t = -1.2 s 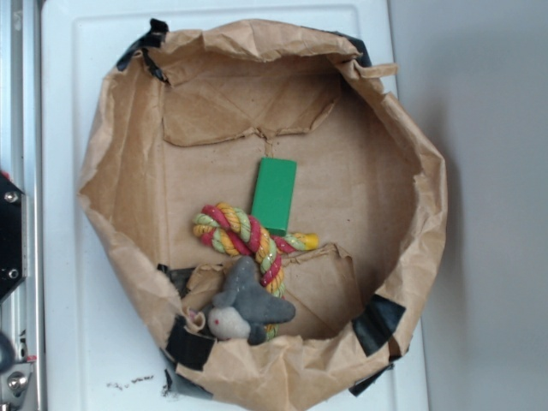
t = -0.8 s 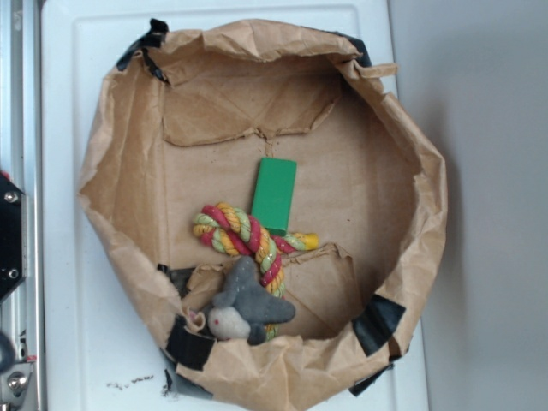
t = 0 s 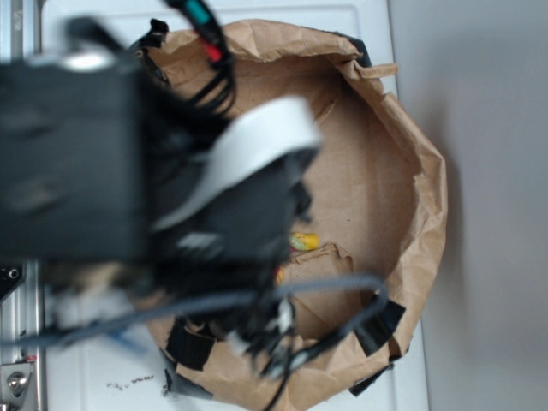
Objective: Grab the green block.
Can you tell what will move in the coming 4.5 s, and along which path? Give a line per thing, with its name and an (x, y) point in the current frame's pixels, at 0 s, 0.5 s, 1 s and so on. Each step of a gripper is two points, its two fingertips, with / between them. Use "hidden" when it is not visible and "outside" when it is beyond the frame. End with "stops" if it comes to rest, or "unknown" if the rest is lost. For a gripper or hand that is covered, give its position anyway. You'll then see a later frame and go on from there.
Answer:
green block: hidden hidden hidden hidden hidden hidden hidden (265, 192) (267, 194) (261, 207)
multicolored knotted rope: (253, 251) (253, 251) (253, 251) (253, 251) (255, 248) (255, 246) (254, 245) (254, 245) (254, 244) (242, 253)
gray plush animal: hidden (247, 304) (247, 304) (247, 304) (247, 304) (247, 302) (247, 301) (247, 301) (247, 300) (238, 310)
black robot gripper: (163, 253)/(248, 317) (191, 241)/(266, 296) (224, 224)/(289, 279) (250, 206)/(308, 252) (247, 188)/(303, 224) (240, 184)/(304, 226) (227, 166)/(303, 214) (224, 169)/(299, 214) (235, 190)/(296, 226) (233, 202)/(288, 234)

